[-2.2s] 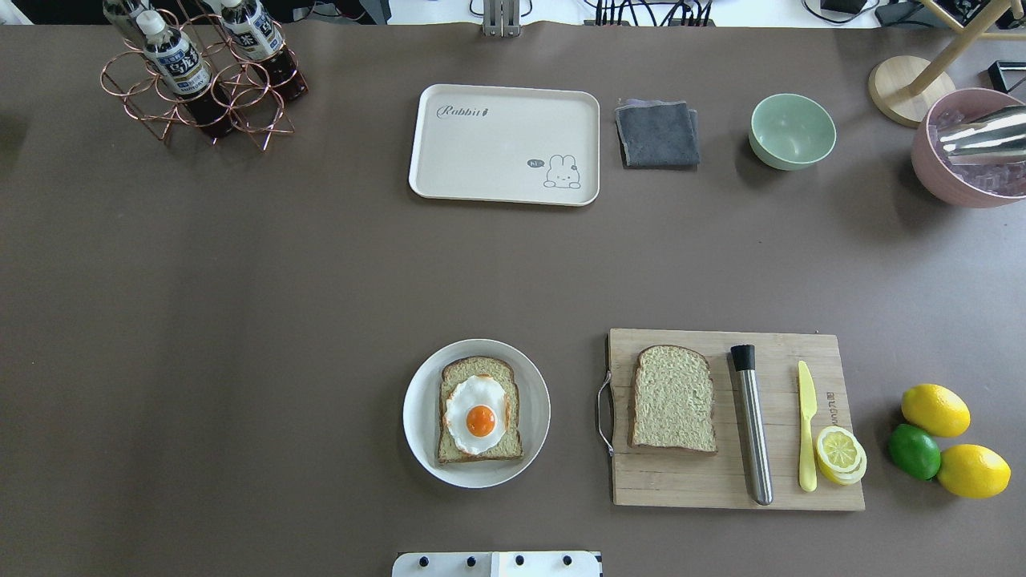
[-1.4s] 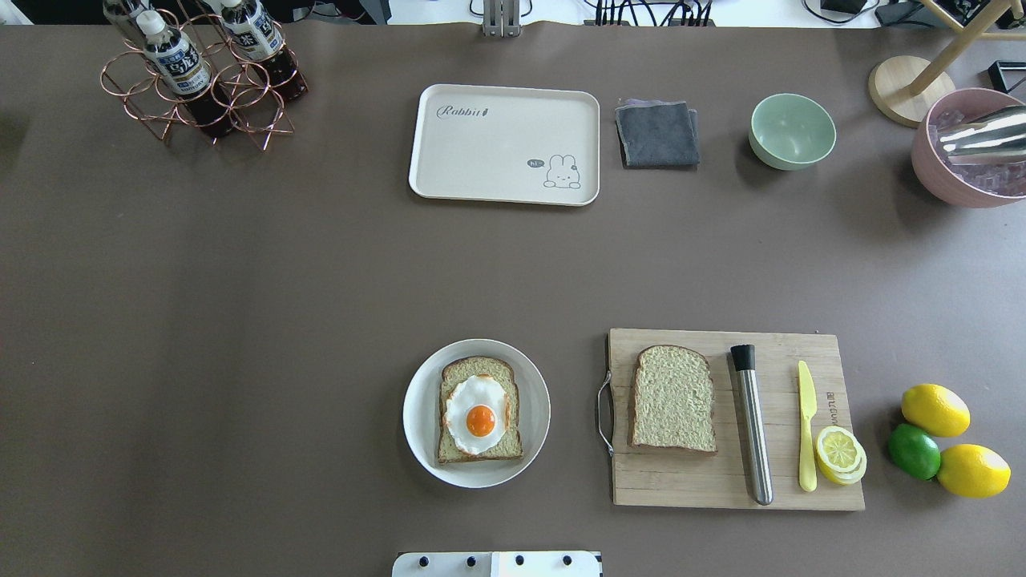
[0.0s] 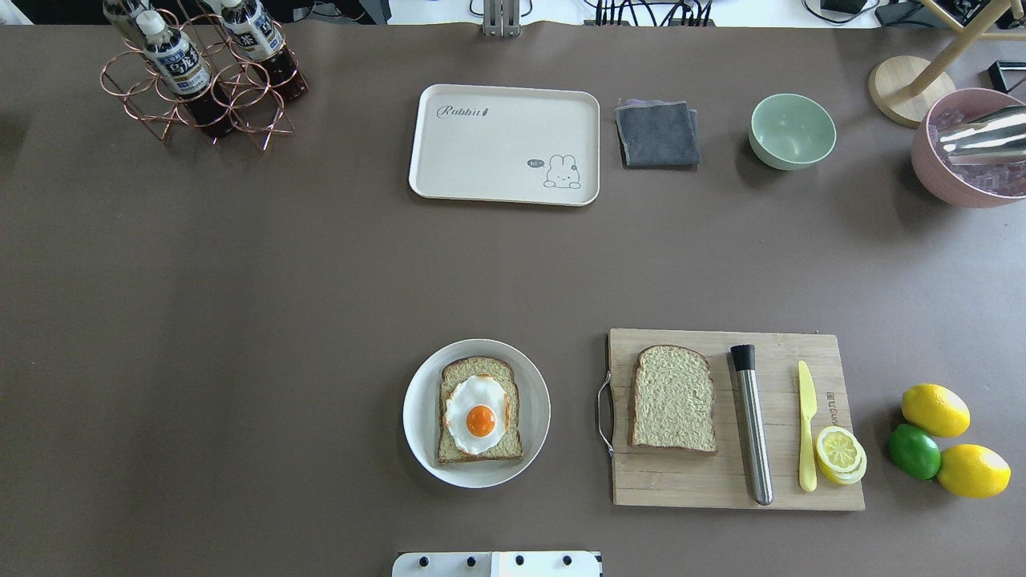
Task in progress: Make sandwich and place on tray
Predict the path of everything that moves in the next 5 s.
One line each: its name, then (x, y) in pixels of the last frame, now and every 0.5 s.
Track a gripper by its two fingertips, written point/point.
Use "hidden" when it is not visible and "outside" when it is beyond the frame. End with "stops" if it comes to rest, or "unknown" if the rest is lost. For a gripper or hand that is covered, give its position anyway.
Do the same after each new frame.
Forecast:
robot's left gripper: outside outside outside outside/(18, 206) (123, 242)/(168, 242) (221, 271)/(269, 270) (228, 273)/(277, 273) (229, 274)/(277, 273) (228, 275)/(277, 275) (235, 281)/(284, 282) (237, 283)/(285, 284)
robot's right gripper: outside outside outside (1004, 250)/outside (869, 282)/(927, 284) (760, 307)/(816, 314) (699, 342)/(754, 350) (674, 369)/(728, 377) (672, 378)/(725, 386) (678, 395)/(730, 401) (673, 413)/(722, 420)

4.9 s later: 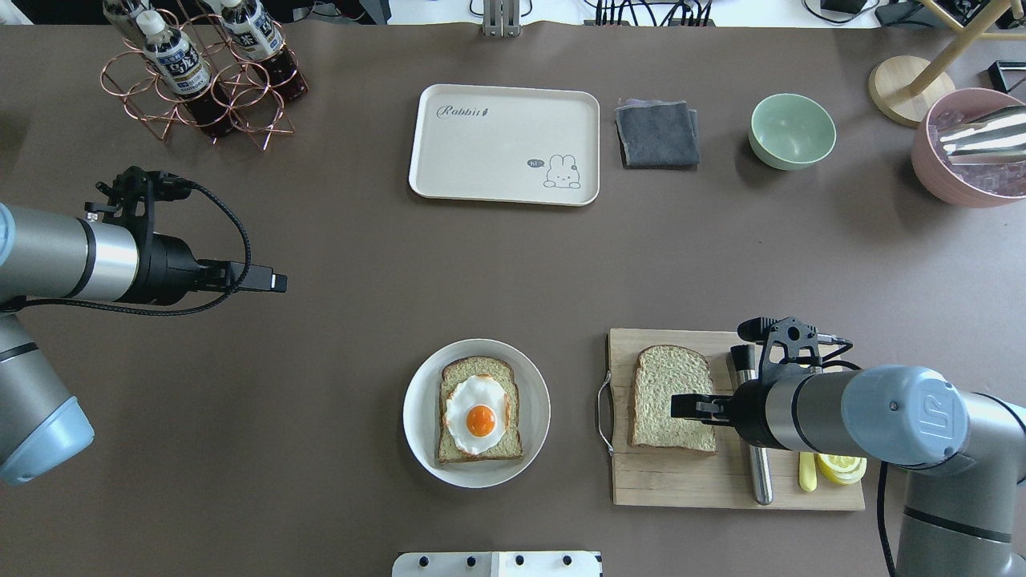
plain bread slice: (673, 399) (673, 399) (673, 399) (673, 399) (674, 398) (659, 391) (658, 375) (610, 362) (534, 367) (484, 398) (464, 411)
robot's right gripper: (674, 409)/(724, 415) (679, 423)/(726, 428) (682, 426)/(725, 431) (680, 429)/(721, 433) (684, 430)/(706, 433) (685, 422)/(694, 424) (689, 399)/(693, 400) (661, 387)/(664, 387) (566, 395)/(569, 395) (504, 432)/(507, 432) (498, 433)/(500, 432)

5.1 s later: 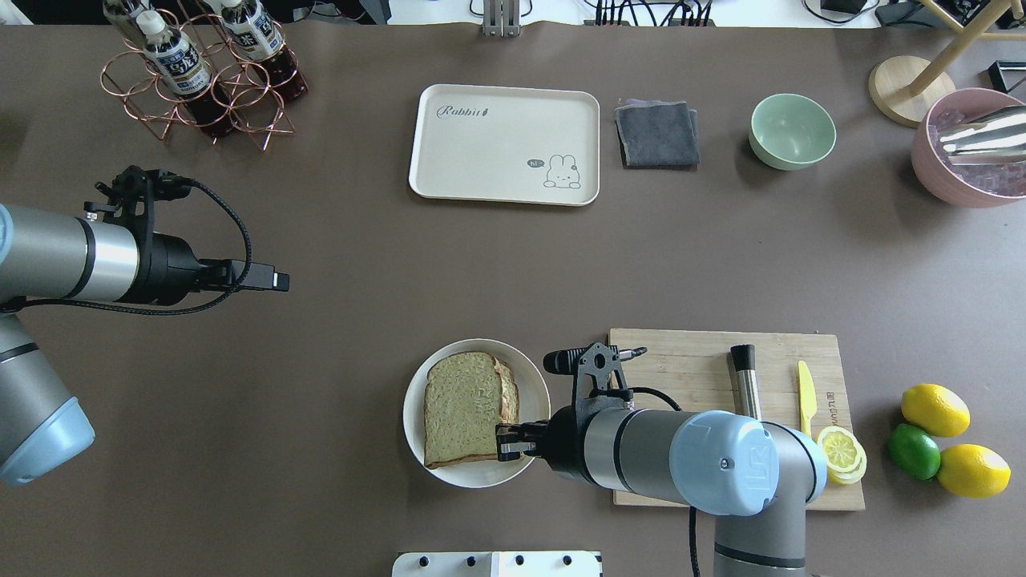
robot's left gripper: (239, 283)/(288, 282) (240, 283)/(289, 282) (241, 283)/(289, 282) (242, 283)/(290, 283) (242, 283)/(290, 283) (244, 282)/(292, 282) (248, 287)/(297, 286) (272, 309)/(321, 310) (283, 318)/(332, 320) (286, 326)/(335, 329) (345, 369)/(397, 372)
robot's right gripper: (499, 431)/(501, 431) (507, 428)/(510, 427) (512, 433)/(514, 432) (512, 438)/(515, 437) (500, 438)/(525, 433) (507, 415)/(562, 406) (619, 328)/(677, 331) (808, 265)/(869, 263) outside outside outside

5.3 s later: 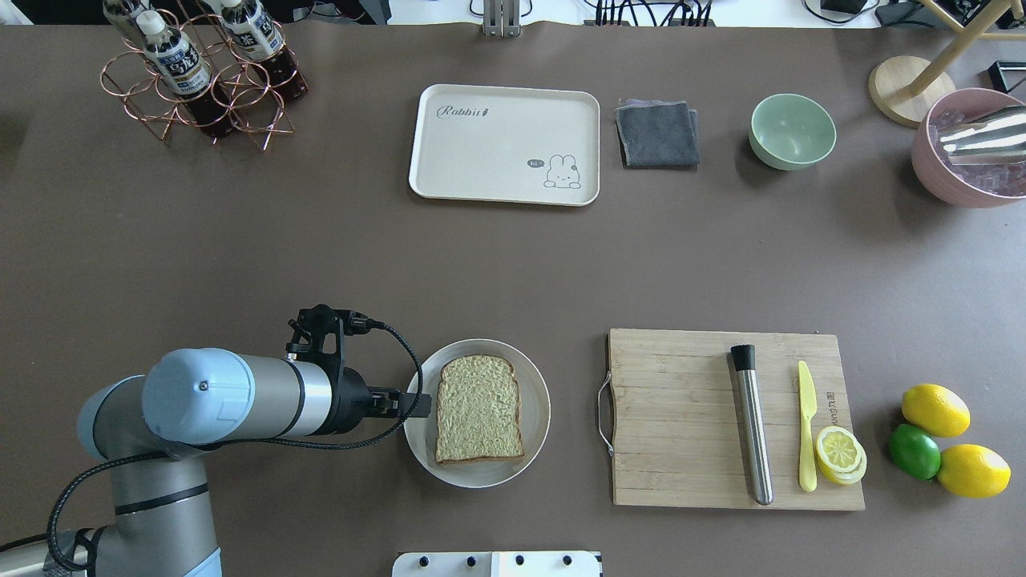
plain bread slice: (478, 410) (478, 410) (478, 410) (478, 410) (478, 410) (480, 417) (483, 427) (485, 431) (483, 367) (483, 277) (493, 202)
round white plate: (476, 414) (476, 414) (476, 414) (476, 414) (476, 414) (478, 415) (481, 418) (481, 417) (478, 356) (478, 270) (486, 198)
bread slice with egg: (479, 410) (479, 410) (479, 410) (479, 410) (479, 410) (481, 413) (484, 417) (485, 417) (483, 356) (483, 271) (489, 201)
robot's left gripper: (376, 397)/(430, 402) (392, 401)/(444, 403) (376, 393)/(422, 393) (389, 409)/(431, 410) (403, 416)/(426, 417) (402, 416)/(424, 417) (411, 415)/(421, 416) (417, 410)/(418, 410) (410, 362)/(412, 362) (415, 268)/(417, 268) (423, 199)/(424, 198)

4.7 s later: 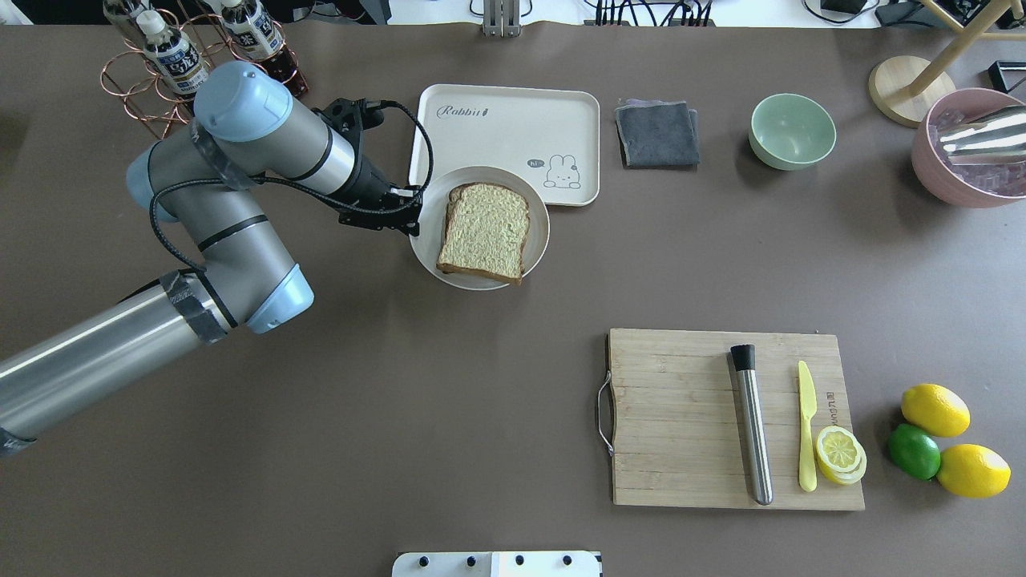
plain bread slice: (484, 232) (500, 180) (515, 145) (509, 136) stops
round white plate: (479, 228) (492, 177) (504, 140) (497, 133) stops
bread slice with egg: (483, 229) (495, 180) (509, 143) (502, 136) stops
robot's left gripper: (415, 231)/(417, 231) (432, 177)/(434, 177) (447, 147)/(448, 146) (438, 139)/(439, 138) (432, 132)/(449, 128) (387, 122)/(436, 107) (260, 177)/(318, 167) (14, 199)/(74, 214) outside outside outside

